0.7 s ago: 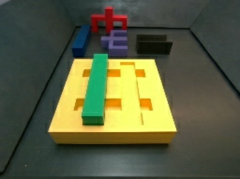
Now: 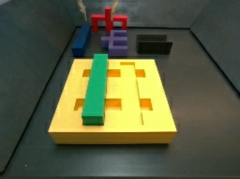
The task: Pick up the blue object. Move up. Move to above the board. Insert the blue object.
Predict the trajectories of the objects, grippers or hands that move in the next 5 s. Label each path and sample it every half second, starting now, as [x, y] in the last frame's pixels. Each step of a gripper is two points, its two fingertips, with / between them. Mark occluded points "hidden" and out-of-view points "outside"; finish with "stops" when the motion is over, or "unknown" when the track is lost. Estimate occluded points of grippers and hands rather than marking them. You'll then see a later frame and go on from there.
blue rectangular bar: [81, 41] [81, 41] [81, 41] [81, 41] [81, 41] [81, 41] [79, 40] [81, 41] [79, 32] [79, 25] hidden
robot gripper: [86, 21]/[112, 21] [79, 27]/[104, 27] [72, 34]/[96, 34] [72, 36]/[95, 37] [72, 38]/[94, 39] [77, 38]/[89, 39] [75, 38]/[87, 39] [76, 39]/[89, 40] [75, 29]/[88, 30] [74, 22]/[88, 23] outside

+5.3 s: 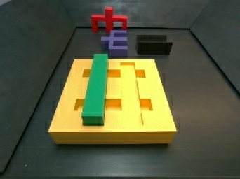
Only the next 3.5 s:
blue rectangular bar: hidden hidden hidden [119, 14] [129, 41] [134, 64] [130, 78] [130, 83]
robot gripper: outside outside outside outside outside [121, 62]/[144, 61] [118, 75]/[139, 75] [118, 80]/[139, 79]

